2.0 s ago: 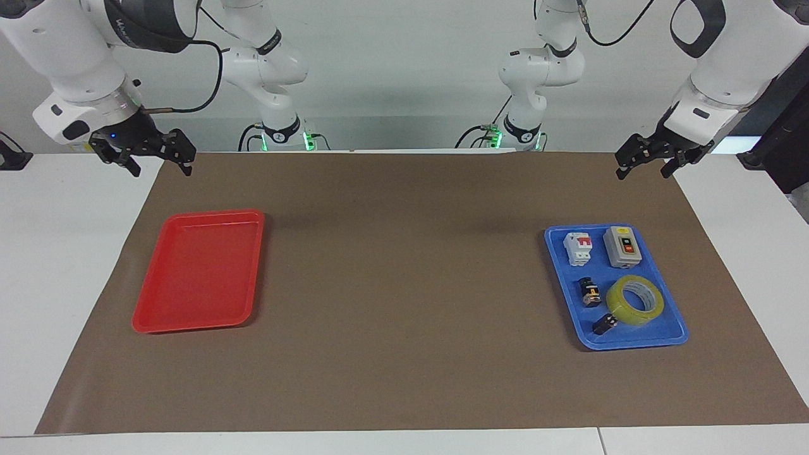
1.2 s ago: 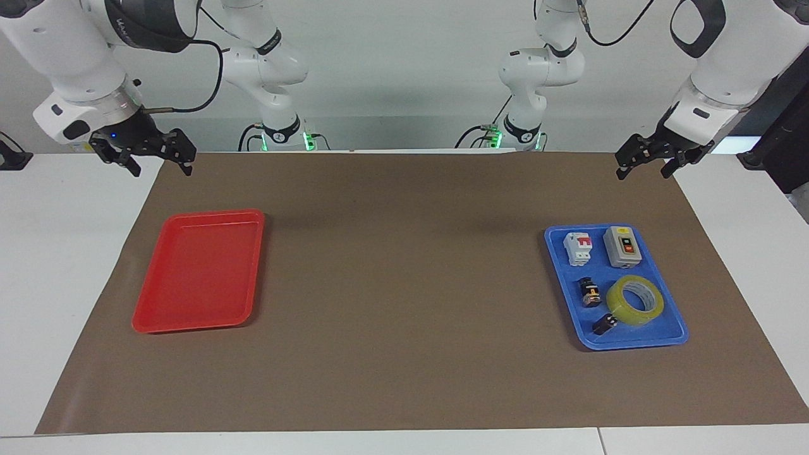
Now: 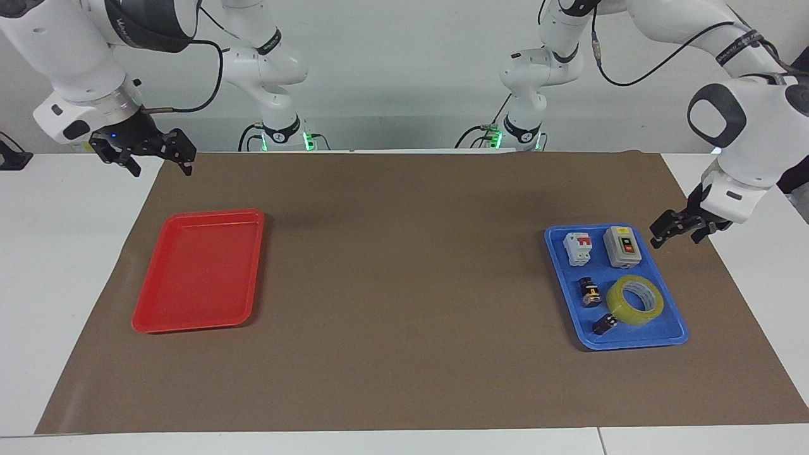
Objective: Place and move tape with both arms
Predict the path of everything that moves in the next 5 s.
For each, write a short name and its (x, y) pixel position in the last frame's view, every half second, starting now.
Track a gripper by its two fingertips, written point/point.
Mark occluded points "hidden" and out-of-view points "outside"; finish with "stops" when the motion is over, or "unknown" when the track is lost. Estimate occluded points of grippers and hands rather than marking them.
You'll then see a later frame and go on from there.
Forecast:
yellow tape roll: (635, 300) (635, 300) (635, 300) (635, 300) (635, 291) (614, 271) (528, 265) (446, 268) (418, 264) stops
robot's left gripper: (658, 244)/(696, 238) (649, 275)/(682, 269) (635, 290)/(666, 284) (630, 292)/(659, 286) (640, 290)/(647, 289) (648, 262)/(656, 261) (537, 267)/(545, 266) (453, 269)/(460, 266) (430, 264)/(437, 262) (427, 260)/(455, 254) (512, 237)/(548, 229)
robot's right gripper: (139, 173)/(187, 172) (139, 173)/(187, 172) (140, 173)/(187, 172) (140, 173)/(187, 172) (140, 173)/(187, 172) (140, 173)/(187, 172) (140, 173)/(187, 172) (140, 173)/(187, 172) (140, 173)/(188, 172) (147, 175)/(194, 174) (182, 179)/(228, 176)

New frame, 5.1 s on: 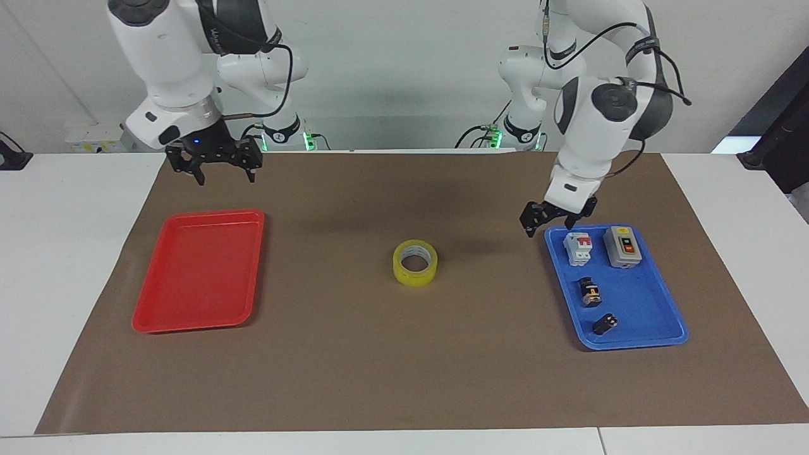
yellow tape roll: (415, 263) (415, 263) (415, 263) (415, 263) (415, 259) (391, 259) (260, 254) (208, 255) (206, 262) stops
robot's left gripper: (532, 235)/(568, 227) (607, 207)/(643, 200) (625, 182)/(664, 177) (625, 178)/(663, 174) stops
robot's right gripper: (204, 182)/(251, 180) (329, 226)/(371, 225) (383, 252)/(419, 251) (382, 260)/(413, 258) (393, 261)/(403, 260) (370, 259)/(378, 259) (221, 259)/(230, 258) (168, 262)/(177, 260) (182, 268)/(191, 266) (176, 270)/(199, 265) (156, 256)/(198, 249)

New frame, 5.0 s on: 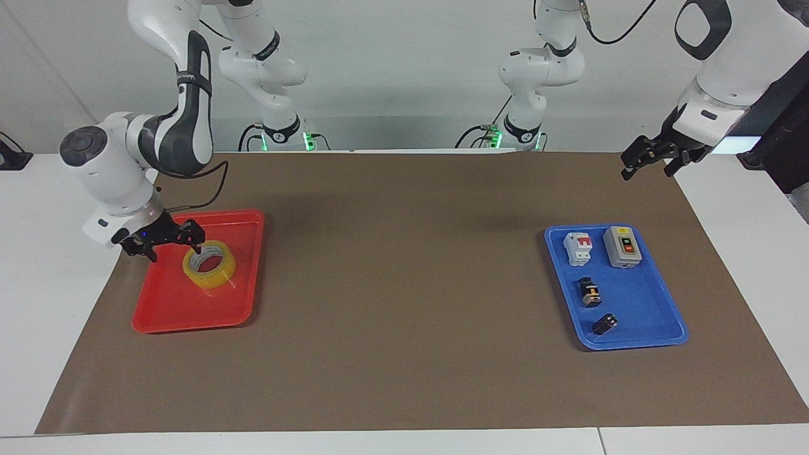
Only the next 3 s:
robot's right gripper: (156, 257)/(198, 250) (130, 210)/(179, 206) (118, 169)/(168, 167) (129, 164)/(177, 162) (132, 161)/(179, 159) (121, 166)/(170, 165) (126, 167)/(175, 165)

